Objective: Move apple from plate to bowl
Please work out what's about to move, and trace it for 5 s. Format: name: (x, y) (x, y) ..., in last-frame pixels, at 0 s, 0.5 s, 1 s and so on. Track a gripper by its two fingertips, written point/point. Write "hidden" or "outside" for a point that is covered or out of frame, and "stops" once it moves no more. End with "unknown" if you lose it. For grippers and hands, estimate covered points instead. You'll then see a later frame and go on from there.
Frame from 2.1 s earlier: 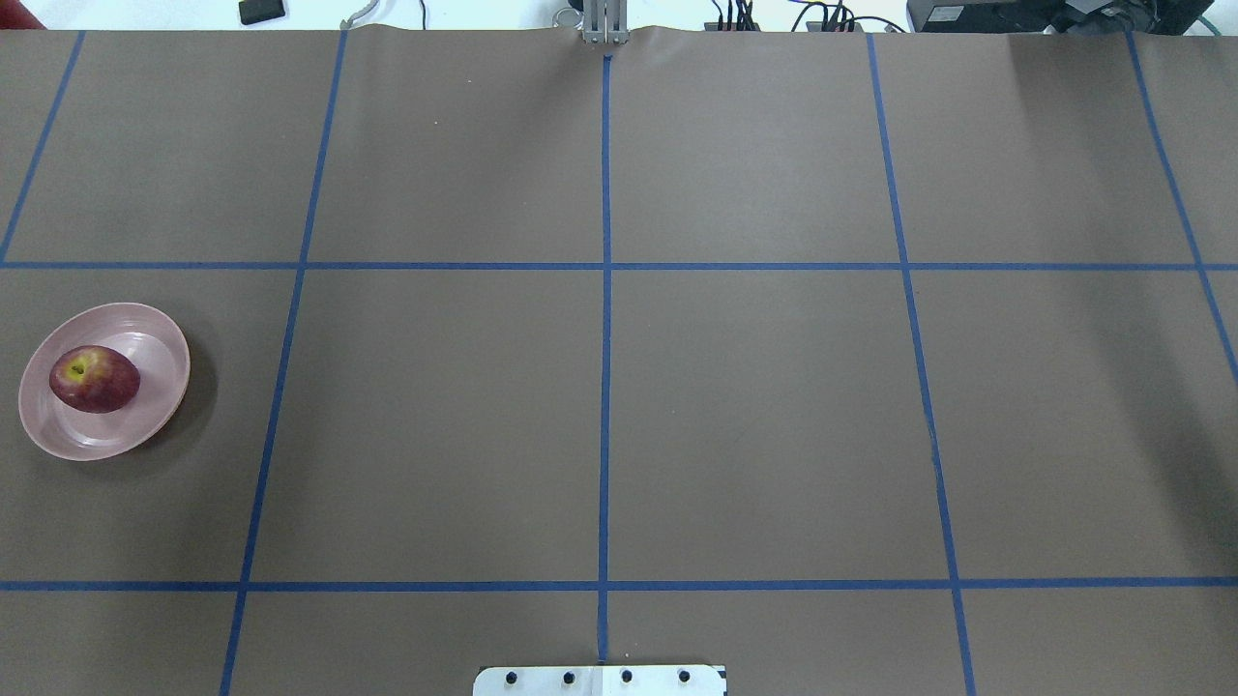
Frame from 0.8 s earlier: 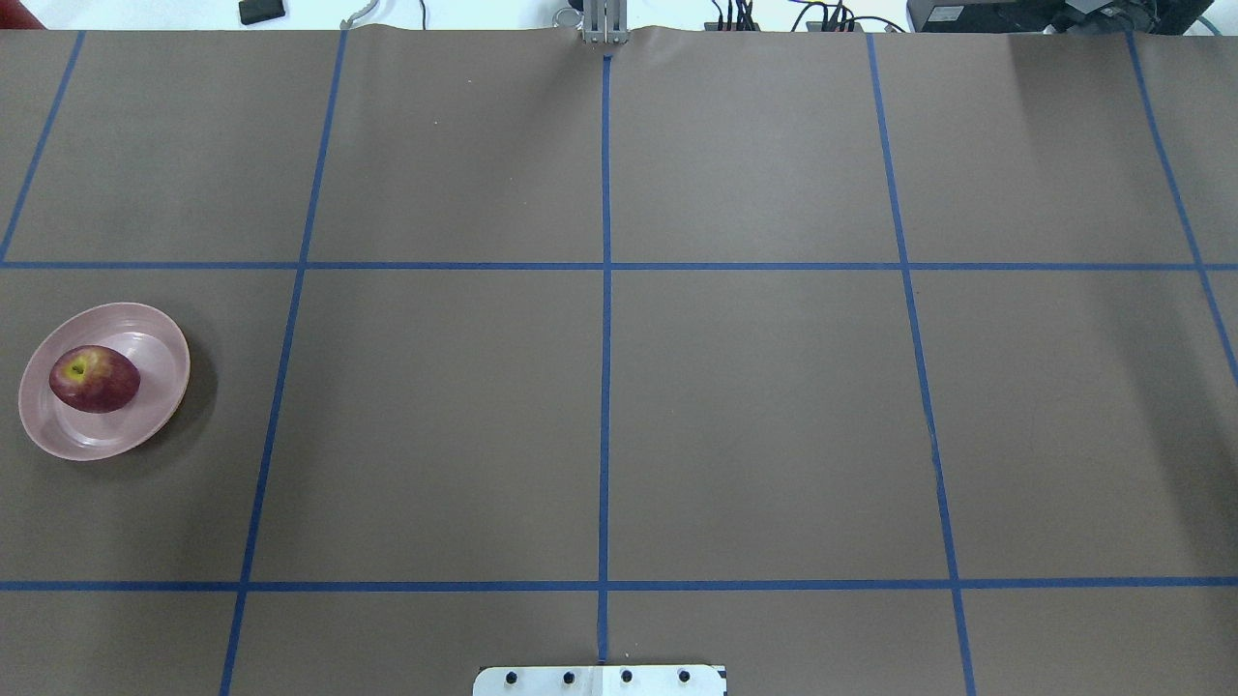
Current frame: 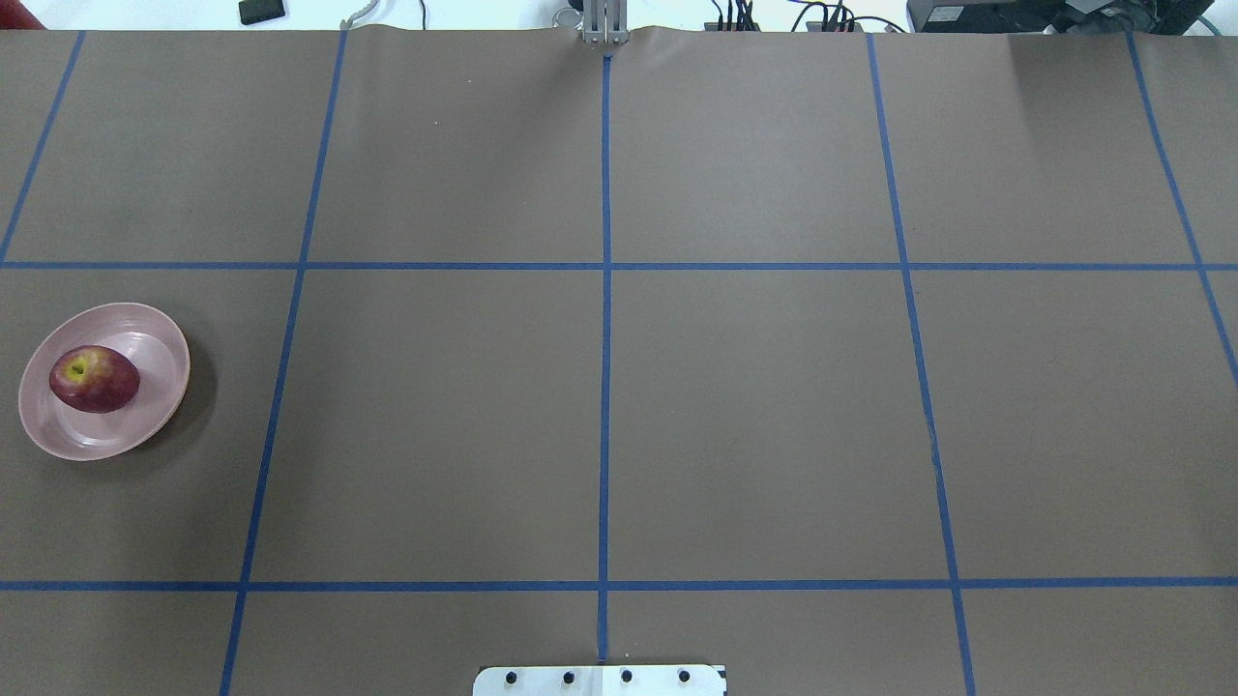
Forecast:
small pink bowl: hidden hidden hidden hidden hidden (1093, 197) (981, 215) (761, 249) (635, 288) (599, 313) (595, 319)
robot's right gripper: outside outside outside outside outside (1232, 229)/(1234, 230) (1007, 229)/(1010, 230) (797, 275)/(800, 276) (675, 327)/(678, 329) (635, 346)/(638, 348) (623, 341)/(642, 352)

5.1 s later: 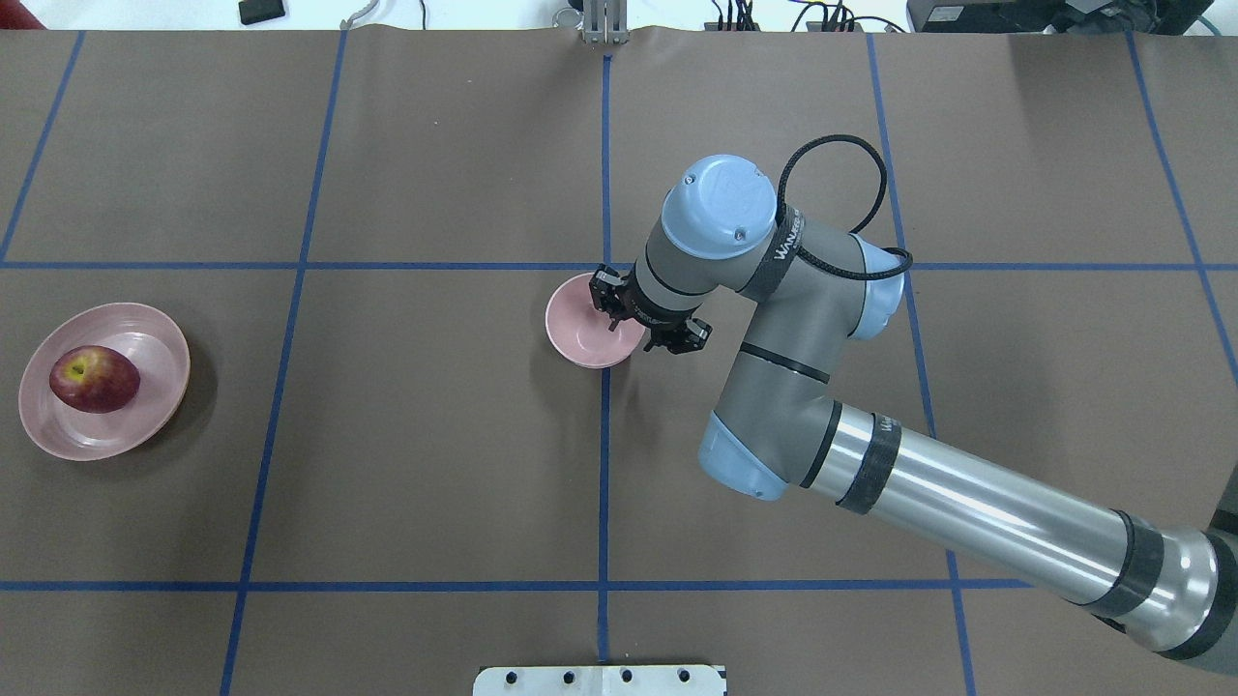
red apple: (95, 379) (95, 379) (95, 379) (95, 379) (95, 379) (95, 379) (95, 379) (94, 379) (91, 379) (99, 374) (117, 362)
robot's left gripper: outside outside outside outside outside outside outside/(54, 346) (61, 357)/(120, 379) (70, 368)/(127, 391) (79, 376)/(133, 398) (103, 364)/(149, 383)
robot's right gripper: (619, 335)/(646, 350) (638, 250)/(706, 282) (782, 181)/(854, 201) (996, 146)/(1065, 153) outside outside stops

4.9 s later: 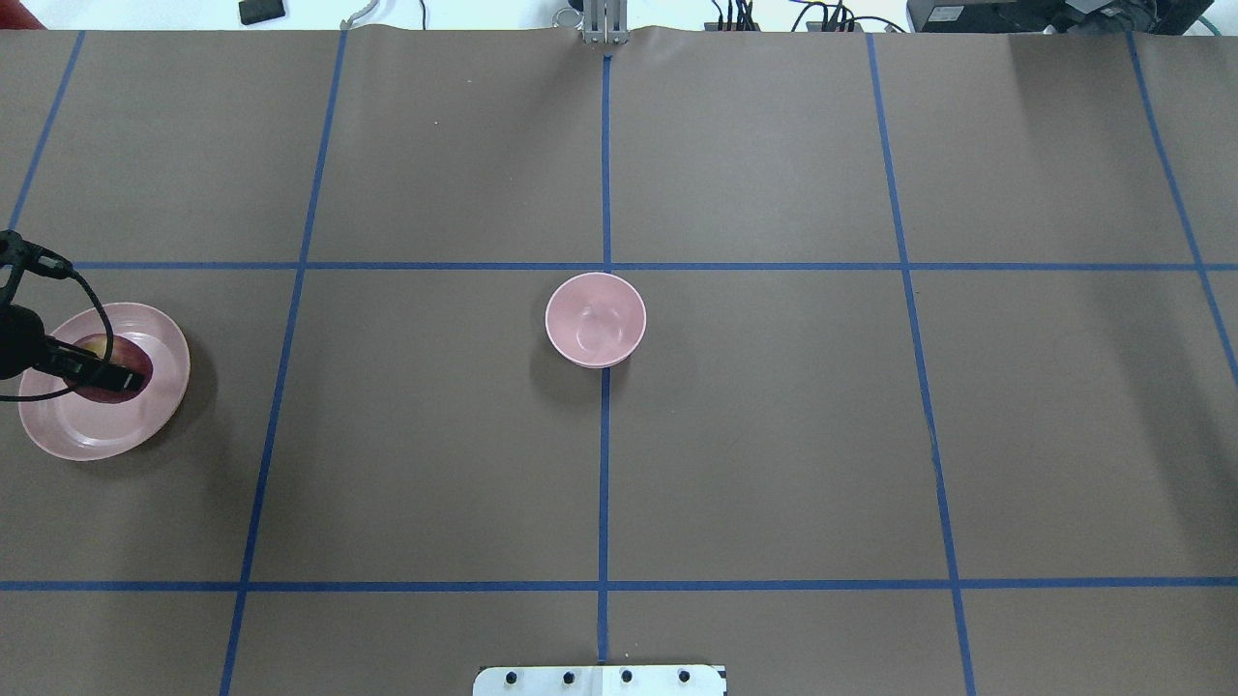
red apple: (108, 369) (189, 312) (319, 269) (474, 297) (557, 310) (599, 309) (597, 314) stops
robot's left gripper: (99, 368)/(145, 387) (169, 316)/(221, 327) (298, 272)/(359, 273) (447, 302)/(512, 297) (537, 317)/(601, 311) (575, 320)/(635, 313) (575, 330)/(633, 324) (569, 326)/(629, 322) (563, 322)/(634, 319) (498, 289)/(572, 291) (321, 215)/(394, 230)

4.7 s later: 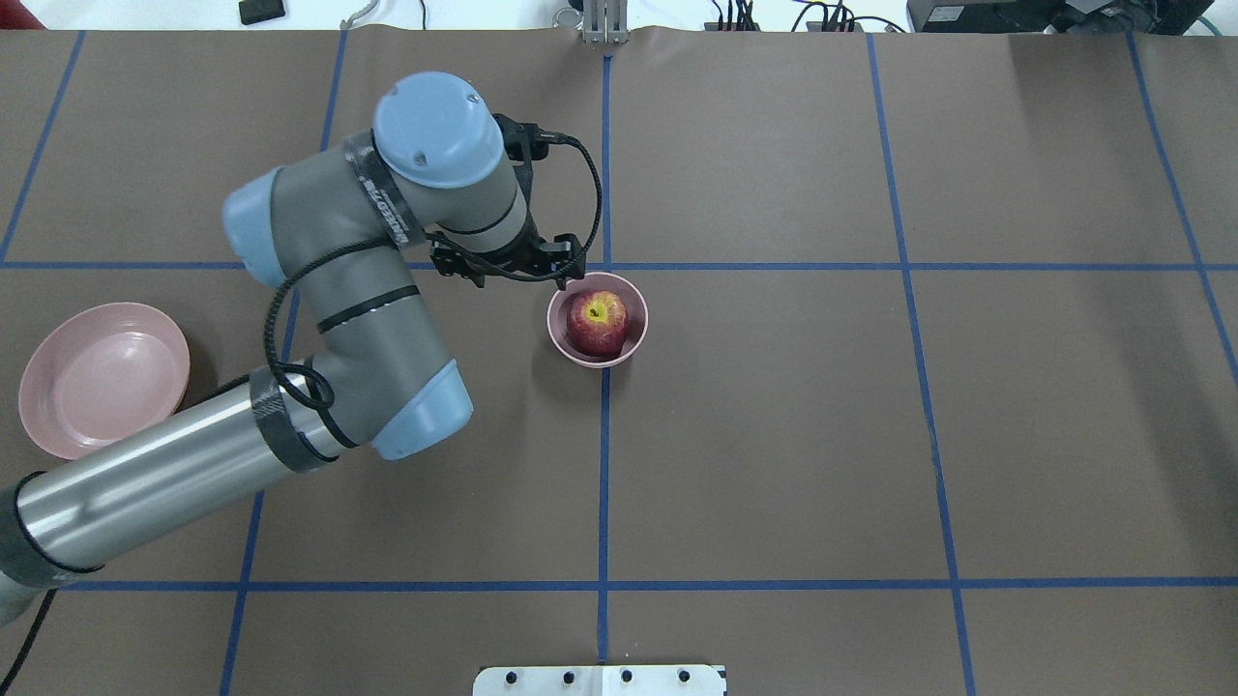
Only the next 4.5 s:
robot's left gripper: (446, 265)/(520, 272) (253, 193)/(324, 211) (26, 164)/(93, 192) outside outside outside outside outside outside outside

